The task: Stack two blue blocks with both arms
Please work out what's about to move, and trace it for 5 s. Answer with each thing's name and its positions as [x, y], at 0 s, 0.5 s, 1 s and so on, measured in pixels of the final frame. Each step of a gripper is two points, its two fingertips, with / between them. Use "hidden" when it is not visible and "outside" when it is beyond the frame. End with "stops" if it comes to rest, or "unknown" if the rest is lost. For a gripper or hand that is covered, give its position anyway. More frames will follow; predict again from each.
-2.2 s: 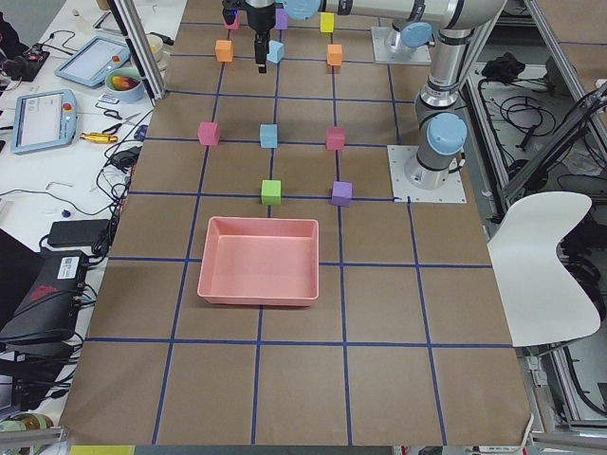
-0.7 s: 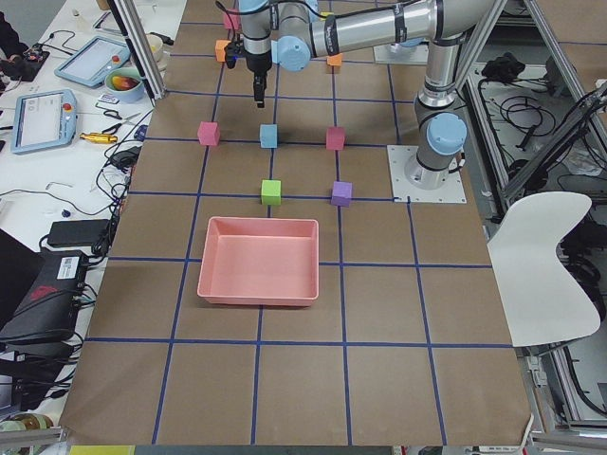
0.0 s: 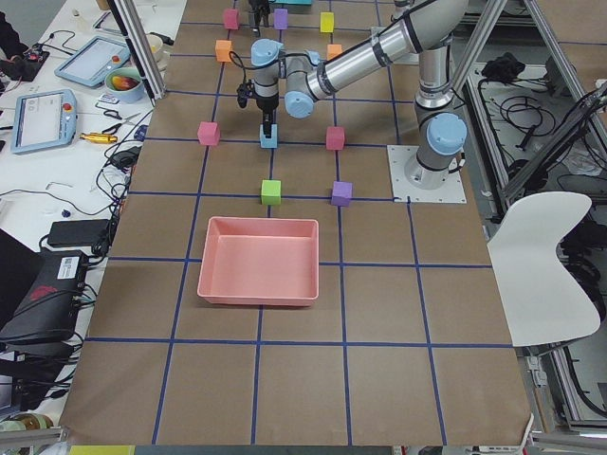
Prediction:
light blue block: [268, 136] [268, 136] [267, 136] [263, 131] [259, 123] [254, 115] [257, 107] [261, 99] [266, 95] [269, 92] [280, 86]
light blue block: [275, 51] [275, 51] [275, 51] [275, 51] hidden hidden [302, 84] [305, 92] stops
left gripper: [267, 137]/[267, 128] [268, 142]/[268, 131] [267, 141]/[267, 132] [263, 136]/[263, 128] [259, 127]/[259, 119] [254, 118]/[254, 110] [257, 109]/[257, 102] [261, 103]/[261, 95] [266, 99]/[266, 91] [270, 95]/[269, 88] [281, 89]/[280, 82]
right gripper: [256, 36]/[267, 29] [265, 48]/[278, 42] [268, 51]/[279, 46] [274, 56]/[283, 51] [284, 65]/[290, 58] [295, 73]/[297, 65] [303, 89]/[302, 80] [307, 98]/[305, 88] [305, 92]/[303, 82] [301, 84]/[299, 75] outside

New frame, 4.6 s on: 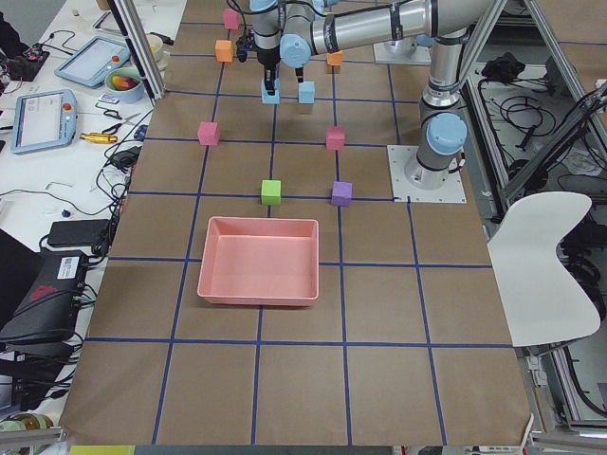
light blue block: [270, 91] [283, 84] [296, 77] [300, 77] [302, 79] stops
left gripper: [271, 95]/[270, 87] [284, 88]/[283, 80] [297, 81]/[296, 74] [301, 80]/[300, 73] [303, 82]/[302, 74] [304, 83]/[303, 75] [305, 83]/[304, 74] [301, 78]/[301, 68] [295, 74]/[295, 65] [287, 72]/[287, 63] [279, 71]/[279, 61]

